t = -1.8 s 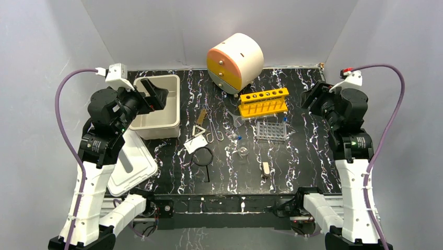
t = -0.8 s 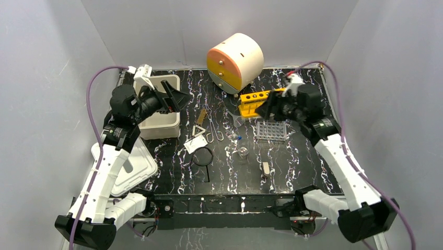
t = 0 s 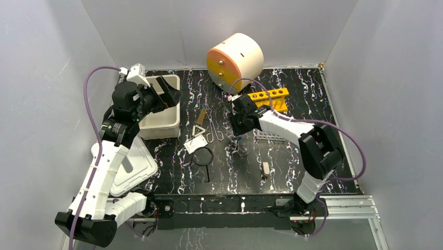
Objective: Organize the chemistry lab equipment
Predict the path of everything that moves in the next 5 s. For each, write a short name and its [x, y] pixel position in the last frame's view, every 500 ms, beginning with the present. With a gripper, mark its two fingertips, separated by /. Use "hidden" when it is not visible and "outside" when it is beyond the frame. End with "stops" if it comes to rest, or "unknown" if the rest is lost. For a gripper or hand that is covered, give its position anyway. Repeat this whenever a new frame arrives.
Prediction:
small blue-capped tube: [235, 137] [234, 137] [234, 137] [223, 114] [217, 116] [217, 127] [219, 119] [222, 107] [222, 101] [225, 99] hidden
robot's left gripper: [163, 98]/[182, 92] [163, 101]/[182, 96] [166, 106]/[184, 99] [175, 112]/[190, 101] [198, 121]/[207, 109] [213, 124]/[213, 122] [214, 116]/[215, 115] [216, 100]/[216, 98] [216, 99]/[216, 97] [214, 114]/[218, 97] [205, 122]/[216, 112]
robot's right gripper: [235, 134]/[240, 131] [232, 134]/[237, 131] [232, 134]/[233, 133] [222, 111]/[223, 110] [213, 119]/[214, 118] [213, 126]/[213, 125] [220, 118]/[231, 114] [227, 101]/[231, 107] [226, 100]/[227, 102] [241, 96]/[242, 97] [272, 116]/[274, 117]

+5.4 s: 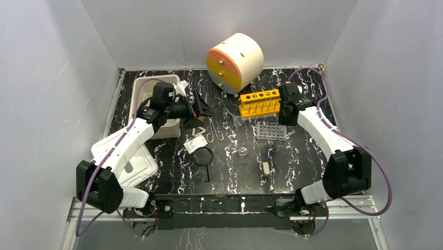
clear tube rack: [271, 131] [271, 131] [271, 132] [271, 131] [271, 131] [271, 131] [271, 131] [271, 131] [272, 132] [275, 137] [279, 142]
robot's left gripper: [205, 124]/[217, 114] [207, 123]/[218, 113] [207, 123]/[218, 112] [206, 123]/[217, 112] [204, 124]/[216, 113] [190, 112]/[207, 105] [192, 109]/[208, 102] [195, 102]/[211, 94] [191, 102]/[207, 95] stops
robot's right gripper: [285, 124]/[287, 124] [287, 123]/[289, 123] [284, 126]/[287, 126] [283, 122]/[288, 122] [280, 121]/[291, 122] [276, 105]/[289, 107] [256, 107]/[266, 106] [251, 111]/[257, 110] [256, 123]/[263, 122] [261, 129]/[268, 128] [262, 128]/[272, 129]

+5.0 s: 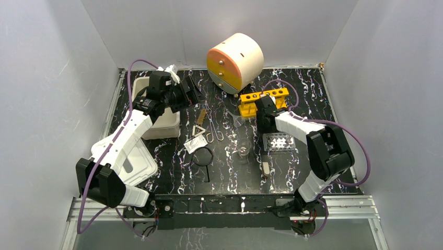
long glass test tube: [263, 118] [263, 118] [263, 119] [263, 119] [263, 119] [263, 120] [266, 117] [262, 108] [264, 117] [264, 123] [262, 123]
robot's left gripper: [189, 105]/[206, 98] [189, 106]/[206, 99] [189, 105]/[206, 98] [188, 104]/[205, 98] [187, 105]/[205, 98] [187, 105]/[205, 98] [190, 105]/[206, 98] [211, 110]/[226, 104] [237, 112]/[249, 106] [241, 115]/[254, 110] [235, 116]/[249, 113]
robot's right gripper: [263, 131]/[271, 131] [265, 113]/[275, 119] [265, 113]/[273, 121] [266, 114]/[274, 122] [266, 115]/[274, 122] [269, 116]/[273, 121] [272, 118]/[274, 120] [277, 108]/[279, 111] [268, 104]/[270, 107] [267, 112]/[268, 114] [262, 113]/[272, 117]

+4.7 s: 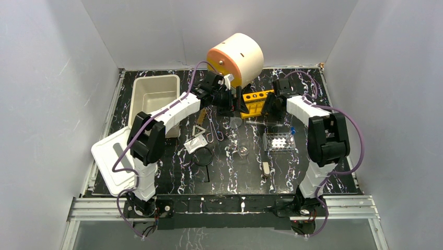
long glass test tube: [262, 123] [262, 122] [263, 121] [265, 122] [267, 124] [262, 122] [263, 118] [262, 116] [261, 117] [254, 115] [243, 102]
robot's left gripper: [234, 116]/[249, 113] [231, 115]/[246, 112] [227, 117]/[243, 114] [225, 116]/[241, 114] [225, 116]/[240, 114] [225, 116]/[241, 114] [233, 110]/[248, 108] [252, 118]/[263, 115] [259, 119]/[266, 115] [260, 118]/[262, 117] [247, 99]/[250, 99]
robot's right gripper: [263, 115]/[274, 119] [271, 116]/[282, 124] [272, 116]/[280, 127] [275, 122]/[279, 127] [275, 121]/[277, 123] [276, 116]/[277, 118] [276, 107]/[278, 110] [272, 106]/[274, 108] [267, 105]/[269, 108] [261, 101]/[265, 106] [249, 90]/[258, 97]

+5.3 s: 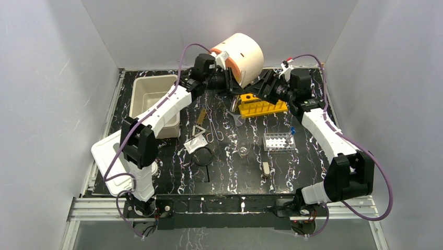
long glass test tube: [237, 95] [230, 80] [229, 80] [227, 95] [223, 94] [223, 98] [223, 98] [223, 98] [223, 91] [222, 82] [222, 77]
robot's left gripper: [242, 93]/[244, 92] [234, 87]/[236, 86] [232, 87]/[234, 86] [221, 87]/[231, 79] [211, 89]/[218, 78] [214, 88]/[216, 84] [214, 88]/[216, 83] [214, 86]/[216, 83] [214, 84]/[215, 82] [214, 77]/[215, 74] [213, 70]/[214, 67]
robot's right gripper: [247, 89]/[256, 95] [222, 97]/[233, 99] [223, 93]/[226, 95] [222, 96]/[224, 97] [221, 101]/[222, 101] [221, 104]/[222, 103] [220, 103]/[221, 102] [220, 104]/[221, 103] [217, 101]/[221, 99] [224, 92]/[229, 99] [231, 77]/[233, 85]

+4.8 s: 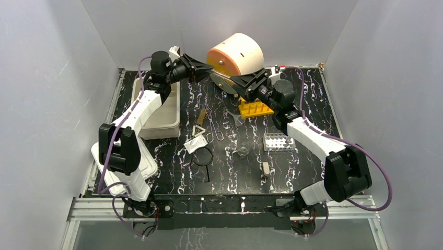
long glass test tube: [222, 77] [222, 77] [222, 77] [234, 82] [258, 86] [278, 86] [289, 86] [287, 86] [286, 86] [284, 87] [283, 90]
robot's left gripper: [213, 70]/[214, 67] [213, 71]/[213, 68] [212, 72]/[212, 69] [208, 85]/[213, 68] [192, 88]/[205, 77] [188, 95]/[203, 86] stops
robot's right gripper: [232, 77]/[233, 85] [231, 78]/[232, 81] [230, 77]/[231, 80] [243, 83]/[244, 85] [268, 87]/[271, 88] [284, 84]/[288, 85] [294, 80]/[297, 80] [291, 79]/[295, 80] [288, 80]/[292, 81] [284, 83]/[288, 84] [283, 84]/[289, 85]

